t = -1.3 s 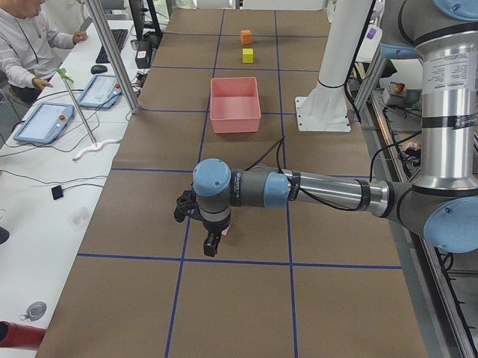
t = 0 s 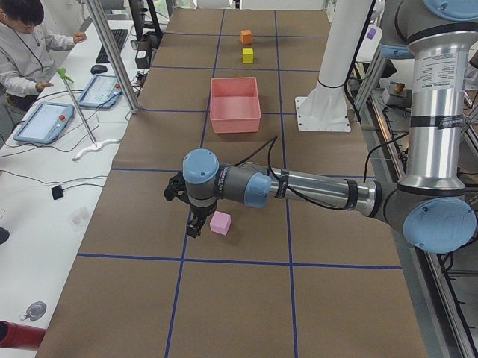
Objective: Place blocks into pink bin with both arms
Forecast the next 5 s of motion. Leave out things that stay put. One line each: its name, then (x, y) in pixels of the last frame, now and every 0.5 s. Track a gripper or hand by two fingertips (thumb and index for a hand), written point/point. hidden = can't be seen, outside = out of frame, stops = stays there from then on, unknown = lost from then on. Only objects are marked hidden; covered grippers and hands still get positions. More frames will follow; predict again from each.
pink block: (220, 222) (220, 222) (220, 222) (220, 222) (220, 222) (218, 193) (214, 149) (227, 109) hidden hidden hidden
hand on the left: (47, 83)/(53, 86) (47, 83)/(53, 86) (47, 83)/(54, 86) (49, 80)/(56, 83) (57, 70)/(62, 72) (61, 65)/(65, 67) (63, 61)/(66, 65) stops
hand on the right: (81, 40)/(86, 38) (81, 30)/(85, 27) (81, 21)/(83, 16) (78, 23)/(79, 19) (67, 50)/(67, 53) (64, 58)/(64, 63) stops
robot's left gripper: (198, 233)/(212, 211) (206, 228)/(217, 206) (210, 231)/(218, 210) (214, 231)/(222, 212) (217, 232)/(224, 215) (212, 207)/(217, 196) (210, 157)/(212, 146) (226, 113)/(226, 103) (236, 102)/(236, 90) (230, 117)/(234, 102) (214, 149)/(225, 135)
robot's right gripper: (236, 6)/outside (234, 12)/(231, 6) (234, 13)/(231, 7) (234, 13)/(231, 7) (234, 14)/(231, 7) (234, 13)/(231, 7) (233, 14)/(230, 7) (231, 19)/(229, 12) (230, 31)/(229, 24) (233, 39)/(233, 32) (241, 51)/(241, 43)

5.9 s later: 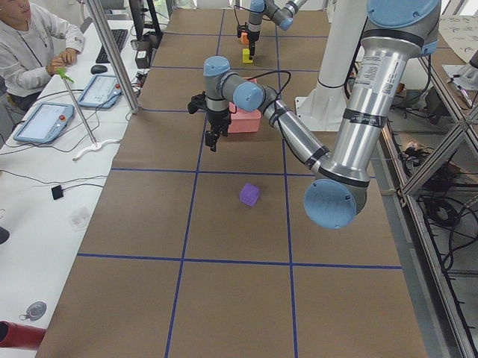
yellow block: (247, 55) (241, 59) (234, 62) (229, 65) hidden hidden hidden (241, 112) stops
robot's left gripper: (214, 151)/(225, 137) (214, 152)/(225, 138) (214, 152)/(225, 139) (214, 153)/(225, 139) (214, 153)/(224, 139) (212, 155)/(221, 141) (214, 159)/(223, 144) (224, 178)/(233, 162) (234, 183)/(244, 168) (238, 194)/(248, 180) (244, 197)/(253, 182)
robot's right gripper: (249, 59)/(249, 51) (245, 60)/(245, 55) (233, 64)/(234, 59) (229, 75)/(231, 71) (233, 97)/(236, 91) (234, 102)/(239, 94) (226, 86)/(232, 76) (216, 61)/(220, 52) (220, 42)/(220, 33) (222, 37)/(221, 29) (223, 37)/(222, 29)

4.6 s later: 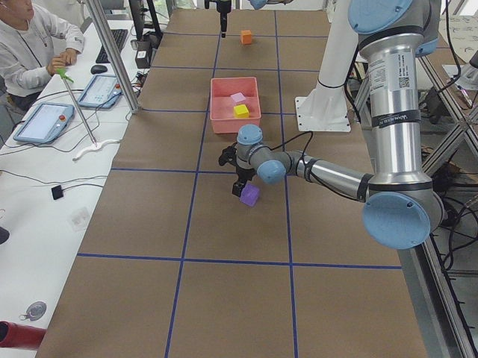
purple block: (249, 195) (250, 195) (251, 195) (251, 184) (248, 153) (237, 132) (227, 110) hidden hidden hidden hidden
robot's left gripper: (238, 195)/(249, 181) (244, 197)/(254, 182) (245, 201)/(254, 187) (249, 191)/(255, 181) (244, 155)/(249, 145) (234, 115)/(236, 106) (226, 109)/(226, 100) (225, 109)/(225, 96) (222, 132)/(227, 117) (211, 165)/(223, 151) (207, 174)/(221, 160)
robot's right gripper: (222, 37)/(222, 29) (223, 37)/(222, 29) (223, 38)/(222, 29) (223, 37)/(222, 29) (225, 31)/(223, 23) (231, 22)/(227, 14) (233, 22)/(229, 16) (238, 20)/(233, 13) (244, 18)/(239, 11) (243, 20)/(240, 14) (242, 27)/(240, 20)

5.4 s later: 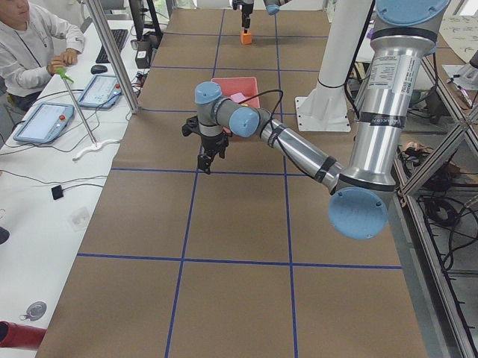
orange block: (246, 37) (246, 37) (246, 37) (238, 37) (230, 41) (229, 61) (229, 81) (227, 92) (225, 94) stops
robot's left gripper: (208, 174)/(222, 159) (208, 173)/(222, 159) (208, 173)/(222, 159) (209, 173)/(222, 159) (210, 172)/(222, 157) (212, 172)/(220, 156) (212, 172)/(220, 156) (212, 174)/(220, 157) (220, 192)/(227, 174) (224, 214)/(230, 193) (238, 250)/(245, 224)
robot's right gripper: (244, 32)/(242, 25) (245, 36)/(242, 29) (247, 39)/(244, 33) (242, 39)/(240, 35) (228, 40)/(227, 36) (222, 55)/(223, 51) (228, 76)/(230, 70) (228, 78)/(231, 69) (217, 62)/(219, 54) (212, 39)/(211, 31) (215, 21)/(213, 13)

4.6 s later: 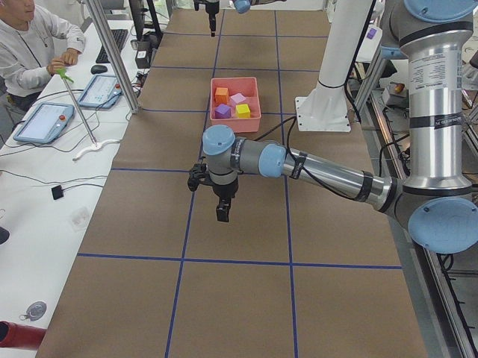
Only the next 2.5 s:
robot's left gripper: (226, 220)/(232, 198) (241, 253)/(247, 227) (242, 257)/(248, 230) (239, 254)/(245, 228) stops
robot's right gripper: (212, 36)/(210, 28) (217, 17)/(214, 10) (231, 5)/outside outside stops

